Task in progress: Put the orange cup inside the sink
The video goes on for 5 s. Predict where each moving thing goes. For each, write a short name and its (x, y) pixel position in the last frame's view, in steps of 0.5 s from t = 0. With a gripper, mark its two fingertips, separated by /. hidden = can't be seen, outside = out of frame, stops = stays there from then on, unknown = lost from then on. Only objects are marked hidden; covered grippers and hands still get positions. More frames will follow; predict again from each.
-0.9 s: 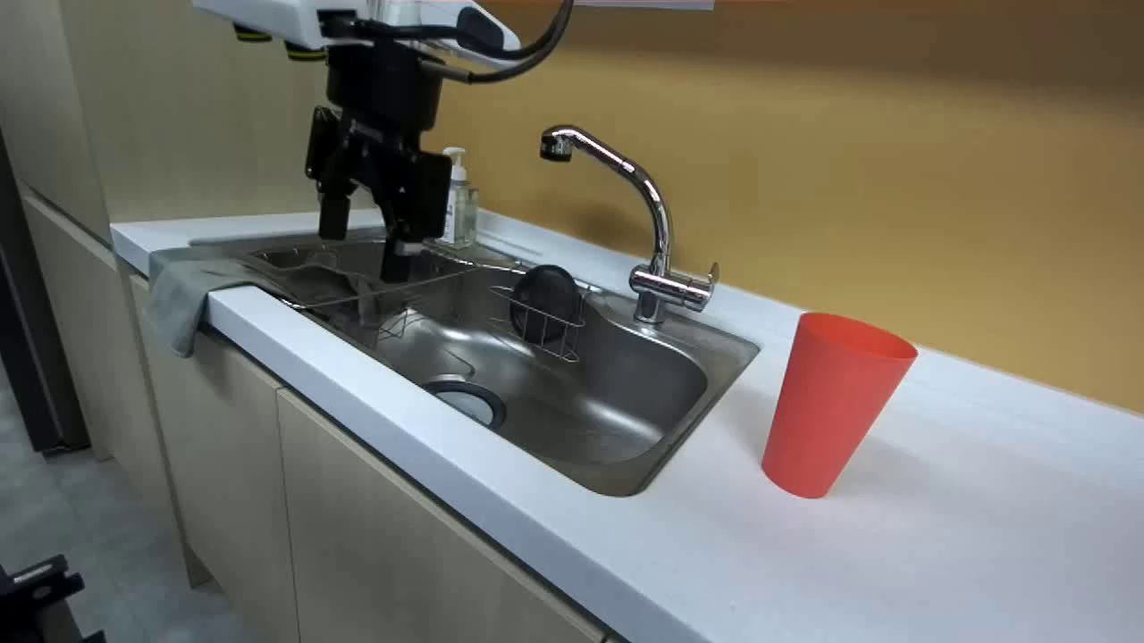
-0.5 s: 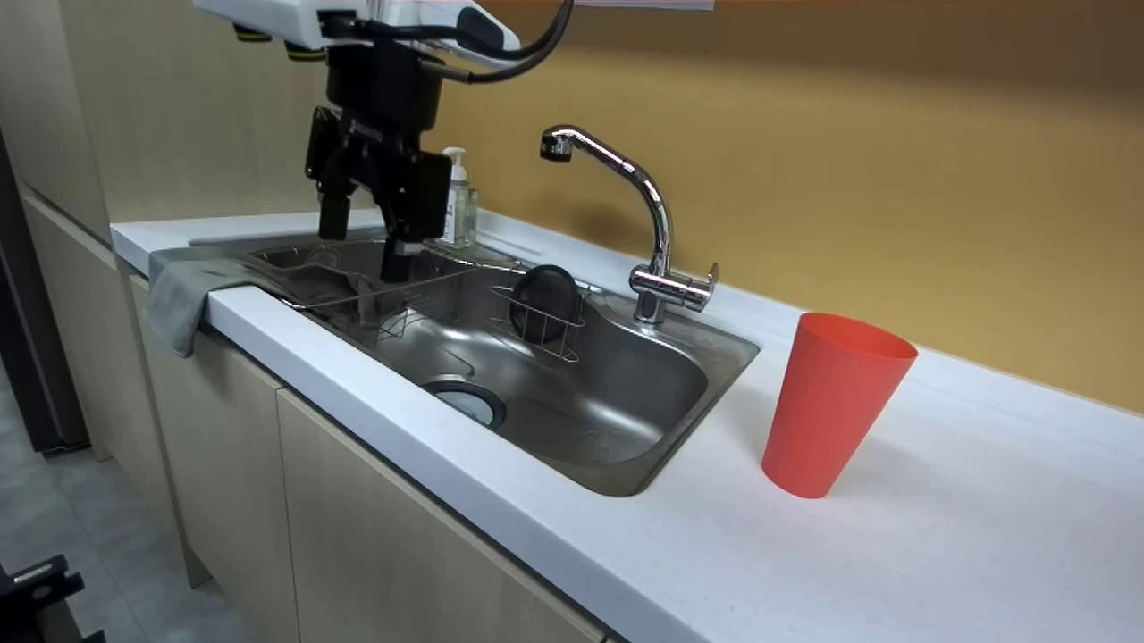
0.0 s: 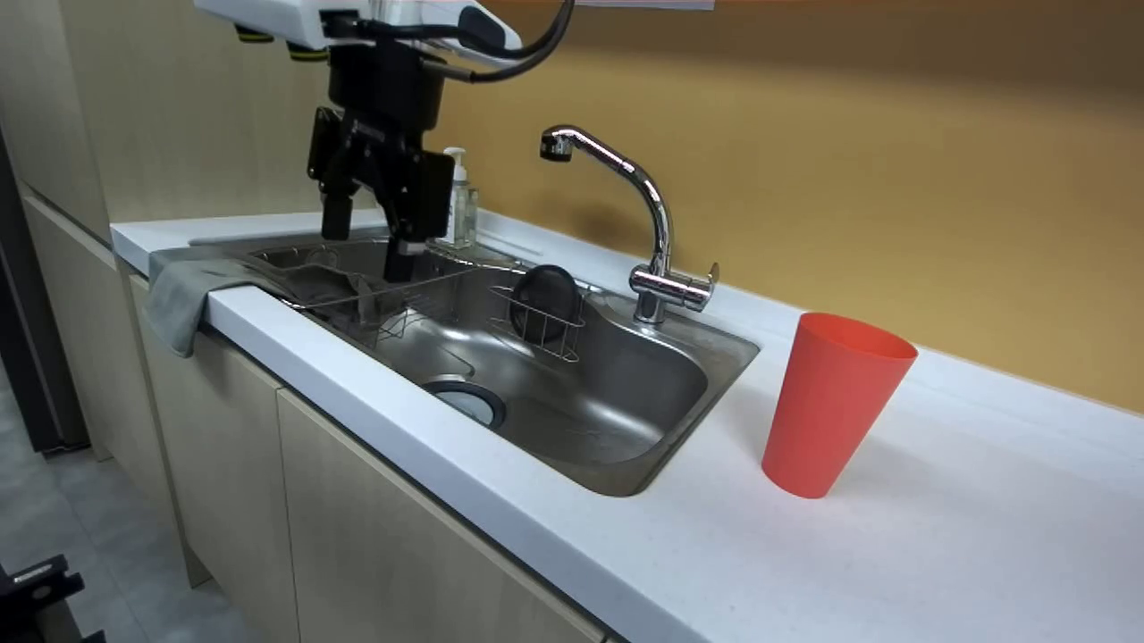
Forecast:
orange plastic cup: (833, 402) (833, 402) (833, 402) (833, 402) (833, 402) (833, 402) (833, 402) (833, 402) (833, 402) (841, 399) (848, 384)
gripper: (397, 276)/(338, 237) (571, 244)/(503, 211) (786, 143)/(690, 122) (833, 170)/(729, 144) (923, 228)/(807, 195) (964, 274)/(852, 235) (990, 336)/(882, 284) (963, 380)/(866, 322) (948, 384)/(870, 336) (923, 370)/(894, 355) (924, 337)/(922, 336)

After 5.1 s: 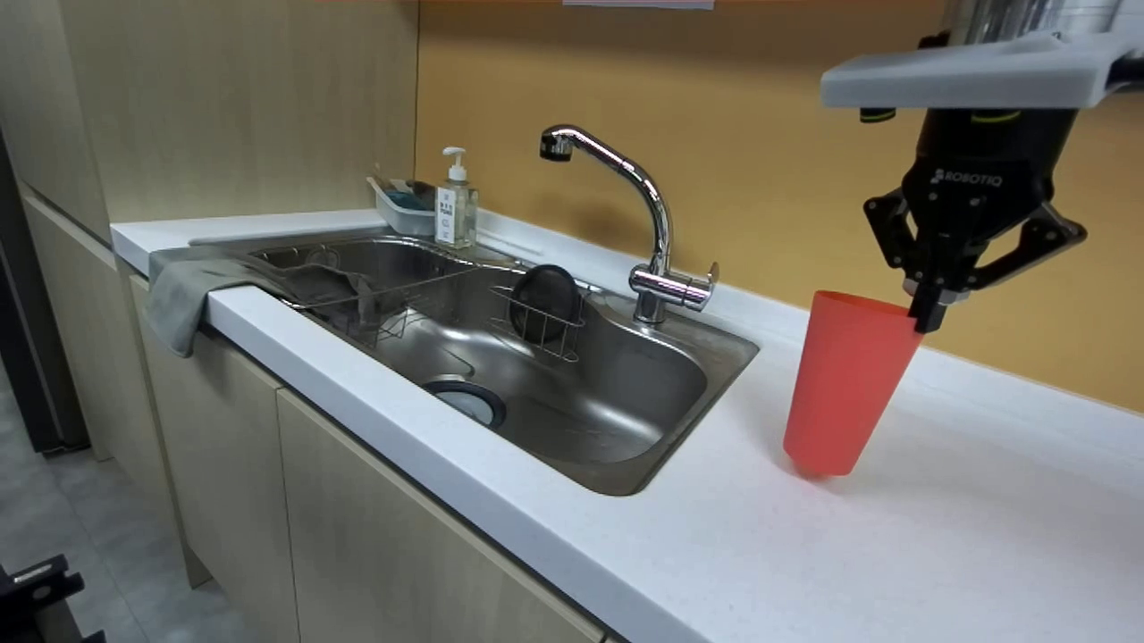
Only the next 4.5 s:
orange plastic cup: (849, 380) (736, 313) (618, 298) (594, 322) (560, 355) (542, 387) (543, 404) (546, 411) stops
gripper: (921, 330)/(919, 329) (795, 263)/(793, 262) (663, 258)/(662, 257) (649, 273)/(648, 272) (598, 317)/(597, 317) (576, 356)/(575, 356) (579, 380)/(578, 379) (581, 391)/(580, 391) (584, 402)/(579, 399) (601, 407)/(566, 387)

